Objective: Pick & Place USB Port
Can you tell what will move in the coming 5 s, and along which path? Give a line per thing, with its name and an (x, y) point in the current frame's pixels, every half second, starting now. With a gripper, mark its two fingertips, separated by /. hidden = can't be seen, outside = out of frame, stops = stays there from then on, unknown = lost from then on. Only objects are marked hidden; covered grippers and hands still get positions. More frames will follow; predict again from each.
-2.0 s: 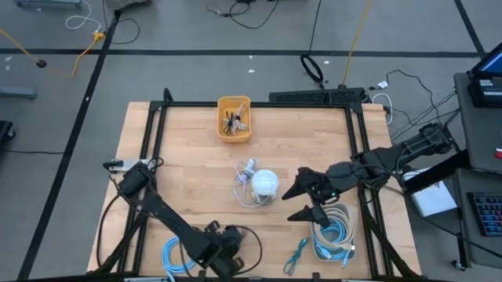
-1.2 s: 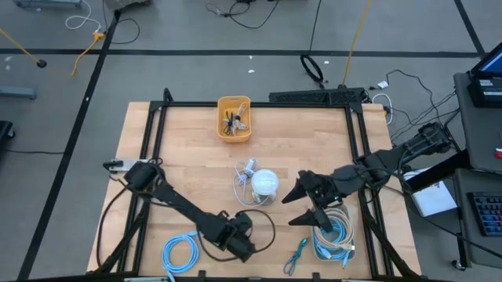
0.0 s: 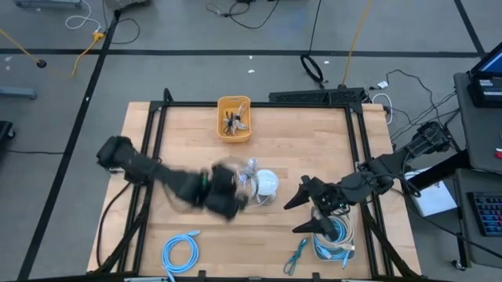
small teal cable: (295, 257) (295, 257) (295, 257) (295, 257) (295, 257) (295, 257) (295, 257) (295, 257) (295, 257) (291, 239) (281, 194)
robot's left gripper: (236, 185)/(237, 186) (234, 108)/(235, 108) (239, 113)/(240, 114) (236, 117)/(237, 118) (224, 117)/(232, 120) (227, 128)/(233, 133) (235, 187)/(243, 191) (258, 215)/(264, 219) (260, 216)/(266, 220) (260, 218)/(265, 222) (252, 213)/(258, 216)
robot's right gripper: (292, 231)/(284, 209) (281, 207)/(280, 188) (275, 186)/(279, 168) (274, 183)/(279, 166) (275, 186)/(279, 168) (291, 199)/(295, 181) (314, 242)/(306, 222) (305, 265)/(296, 245) (301, 264)/(292, 246) (297, 259)/(293, 252) (283, 243)/(283, 243)

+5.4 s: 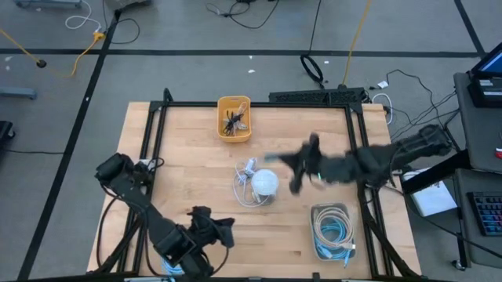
small teal cable: (274, 157) (247, 106) (234, 114) (249, 96) (245, 108) (242, 117) (243, 117) (244, 119) stops
robot's left gripper: (234, 218)/(236, 219) (211, 216)/(212, 216) (203, 194)/(203, 194) (204, 189)/(204, 189) (205, 188)/(206, 189) (207, 191)/(207, 192) (207, 192)/(207, 192) (208, 190)/(208, 191) (204, 196)/(204, 197) (181, 239)/(185, 243) (170, 252)/(177, 255)
robot's right gripper: (277, 159)/(277, 159) (253, 107)/(253, 107) (237, 112)/(237, 112) (251, 95)/(251, 95) (241, 116)/(241, 116) (244, 113)/(244, 113) (246, 114)/(246, 114) (243, 110)/(246, 113) (232, 109)/(236, 113) (249, 153)/(248, 145) (297, 190)/(295, 178)

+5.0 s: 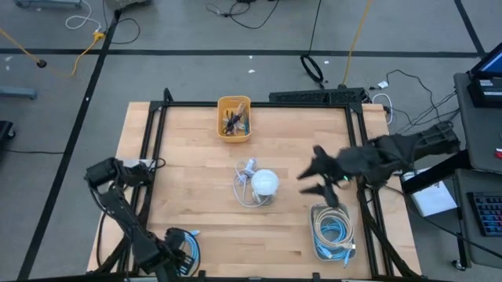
coiled blue cable: (180, 254) (180, 254) (180, 253) (177, 252) (189, 256) (230, 234) (264, 213) (269, 219) (279, 219) (284, 217) (310, 217)
robot's left gripper: (170, 252)/(177, 255) (173, 239)/(180, 243) (160, 238)/(167, 241) (158, 243)/(165, 245) (174, 249)/(175, 249) (216, 230)/(216, 230) (249, 205)/(249, 205) (250, 215)/(251, 215) (262, 209)/(262, 210) (263, 209)/(264, 209) (274, 212)/(277, 214)
robot's right gripper: (297, 190)/(295, 178) (313, 219)/(310, 205) (316, 224)/(312, 211) (315, 225)/(311, 212) (315, 224)/(312, 211) (309, 235)/(307, 224) (299, 232)/(295, 226) (289, 212)/(285, 207) (288, 213)/(283, 209) (290, 218)/(289, 217) (312, 222)/(311, 222)

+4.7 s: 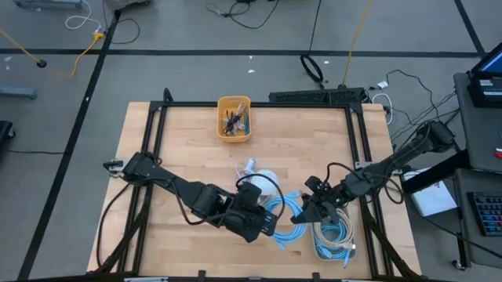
coiled blue cable: (285, 219) (326, 216) (344, 209) (342, 208) (340, 207) (339, 209) (339, 210) (339, 212) (337, 216) (336, 220) (336, 234)
robot's left gripper: (267, 210)/(268, 210) (277, 210)/(282, 213) (311, 191)/(315, 193) (312, 191)/(312, 193) (314, 195)/(313, 198) (319, 196)/(319, 199) (319, 202)/(319, 203) (314, 210)/(314, 211) (313, 210)/(313, 210) (312, 211)/(312, 211) (316, 235)/(316, 235)
robot's right gripper: (293, 222)/(292, 221) (337, 218)/(335, 218) (365, 215)/(362, 213) (368, 215)/(366, 214) (365, 212)/(362, 211) (355, 214)/(352, 213) (352, 211)/(350, 210) (372, 210)/(353, 200) (371, 217)/(348, 200) (359, 209)/(343, 191) (354, 180)/(346, 164)

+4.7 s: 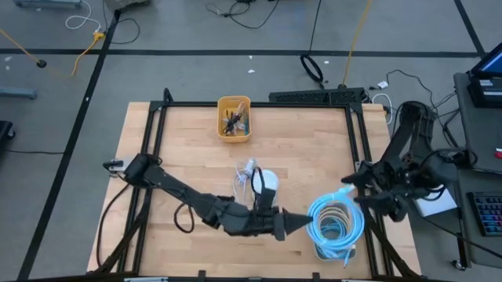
coiled blue cable: (336, 222) (336, 236) (336, 228) (334, 231) (343, 234) (341, 234) stops
robot's left gripper: (313, 219)/(313, 219) (320, 234)/(320, 234) (323, 220)/(323, 220) (320, 227)/(321, 227) (331, 229)/(331, 229) (322, 229)/(322, 229) (317, 228)/(318, 227) (321, 226)/(325, 226) (317, 228)/(323, 227) (308, 220)/(314, 221) (323, 224)/(323, 224)
robot's right gripper: (355, 199)/(342, 182) (355, 180)/(347, 163) (353, 204)/(342, 184) (352, 209)/(341, 189) (353, 217)/(340, 199) (357, 223)/(342, 204) (356, 227)/(341, 208) (356, 227)/(341, 208) (356, 229)/(341, 210) stops

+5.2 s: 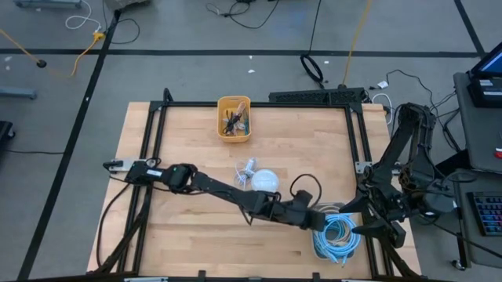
coiled blue cable: (339, 235) (338, 235) (338, 236) (337, 236) (334, 233) (331, 231) (330, 230) (330, 230) (329, 231) (329, 233) (331, 242)
robot's left gripper: (328, 223)/(328, 223) (325, 230)/(325, 230) (318, 218)/(318, 218) (317, 214)/(317, 214) (313, 215)/(313, 215) (312, 216)/(312, 216) (311, 217)/(311, 217) (305, 216)/(305, 216) (304, 217)/(304, 217) (305, 220)/(305, 220) (304, 221)/(304, 221)
robot's right gripper: (353, 229)/(340, 212) (343, 235)/(342, 229) (347, 244)/(347, 244) (330, 238)/(330, 238) (323, 231)/(323, 231) (320, 224)/(320, 224) (322, 229)/(322, 229) (322, 218)/(322, 218) (319, 180)/(319, 180) (315, 189)/(315, 189) (317, 205)/(317, 205)

